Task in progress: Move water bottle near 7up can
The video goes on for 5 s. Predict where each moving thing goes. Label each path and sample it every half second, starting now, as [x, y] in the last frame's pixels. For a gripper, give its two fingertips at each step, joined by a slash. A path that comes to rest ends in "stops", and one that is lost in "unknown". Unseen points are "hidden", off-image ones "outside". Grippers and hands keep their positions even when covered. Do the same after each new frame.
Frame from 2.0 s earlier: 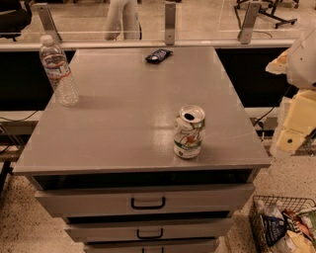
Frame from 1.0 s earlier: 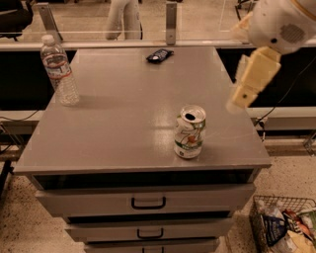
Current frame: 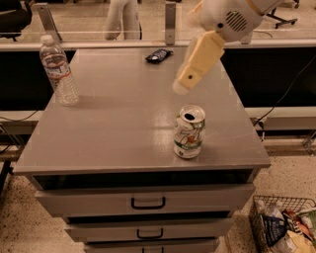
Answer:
clear plastic water bottle: [60, 73] [60, 73] [60, 73] [60, 73] [60, 73] [60, 73] [60, 73] [60, 73] [60, 73] [70, 65] [95, 57]
robot gripper: [178, 91]/[178, 82] [132, 88]/[132, 81] [92, 84]/[94, 78] [68, 88]/[70, 81] [43, 91]/[46, 85] [34, 94]/[38, 85] [33, 94]/[38, 84] [37, 91]/[42, 75] [44, 81]/[48, 72] [57, 73]/[60, 63] [84, 64]/[86, 55]

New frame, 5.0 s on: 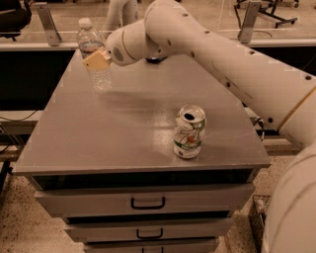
clear plastic water bottle: [95, 57] [96, 55] [110, 49] [132, 44] [158, 46] [184, 50] [211, 57] [218, 67] [223, 70] [231, 77] [231, 94]
robot gripper: [84, 64]/[86, 55] [85, 62]/[87, 53] [98, 56]/[100, 47] [120, 52]/[121, 43] [146, 55]/[147, 45] [172, 60]/[173, 48] [199, 67]/[200, 53] [206, 77]/[208, 61] [212, 80]/[213, 62] [220, 88]/[220, 67] [223, 104]/[221, 82]

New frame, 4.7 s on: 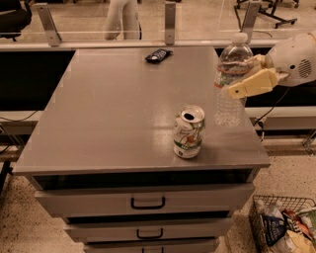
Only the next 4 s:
clear plastic water bottle: [233, 82] [230, 100] [226, 107] [221, 108] [219, 107] [219, 111] stops
robot gripper: [223, 92]/[222, 71] [223, 110]/[221, 87] [219, 118]/[218, 95] [215, 120]/[214, 96] [213, 119]/[211, 95] [213, 124]/[210, 98] [221, 134]/[206, 98] [234, 142]/[203, 93] [250, 140]/[209, 81]

